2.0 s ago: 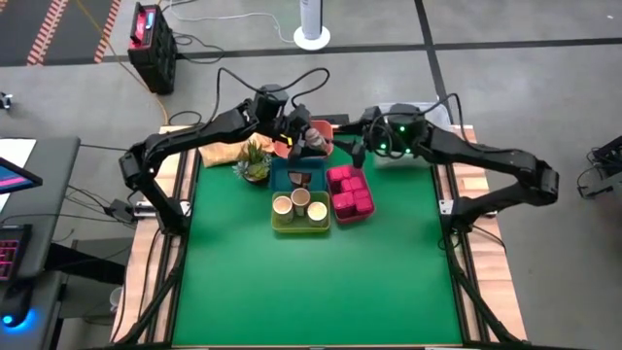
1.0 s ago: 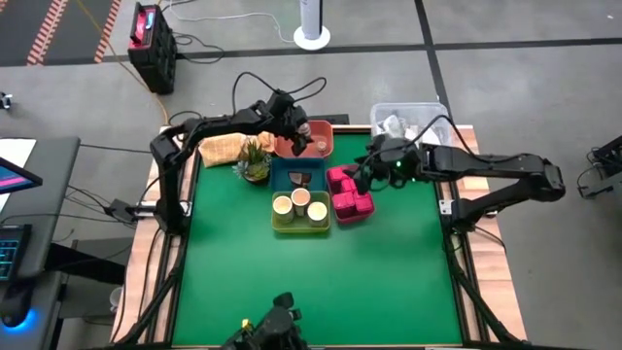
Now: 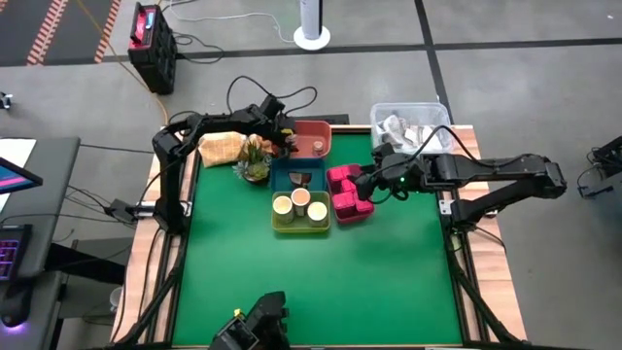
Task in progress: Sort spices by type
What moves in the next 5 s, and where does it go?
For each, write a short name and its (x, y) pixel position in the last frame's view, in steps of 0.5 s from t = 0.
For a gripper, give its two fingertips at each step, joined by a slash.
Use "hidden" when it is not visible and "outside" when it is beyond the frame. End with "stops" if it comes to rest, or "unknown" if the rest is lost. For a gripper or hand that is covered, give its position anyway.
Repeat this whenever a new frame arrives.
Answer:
small clear spice jar: (291, 141) (291, 144) (292, 140) (314, 142) (327, 144) stops
robot's left gripper: (298, 141)/(299, 150) (301, 139)/(301, 151) (301, 129)/(303, 141) (301, 134)/(303, 145) (310, 131)/(313, 141) (311, 142)/(312, 151) (311, 121)/(313, 132) (290, 150)/(294, 163) (254, 157)/(260, 167) (253, 176)/(259, 184) (254, 182)/(257, 189)
robot's right gripper: (347, 176)/(359, 168) (346, 178)/(359, 170) (348, 178)/(360, 169) (362, 165)/(374, 158) (364, 168)/(376, 160) (364, 169)/(376, 161) (375, 171)/(385, 162) (384, 174)/(389, 166) (404, 172)/(404, 165) (400, 172)/(397, 168) (414, 160)/(409, 156)

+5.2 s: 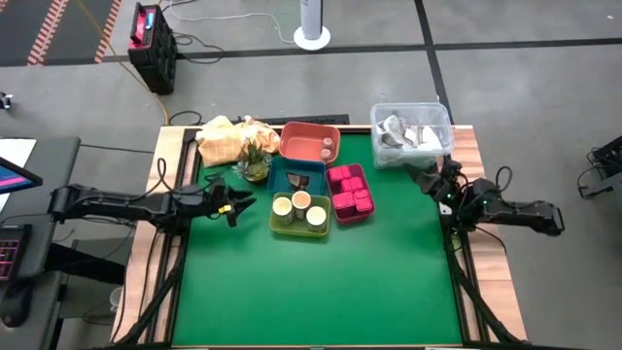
robot's left gripper: (253, 192)/(256, 198) (251, 191)/(254, 197) (250, 193)/(253, 199) (246, 197)/(251, 203) (246, 197)/(250, 203) (246, 197)/(250, 203) (246, 192)/(249, 198) (241, 183)/(244, 191) stops
robot's right gripper: (408, 167)/(403, 163) (401, 173)/(399, 169) (392, 182)/(393, 177) (392, 182)/(393, 177) (392, 182)/(393, 177) (390, 186)/(393, 177) stops

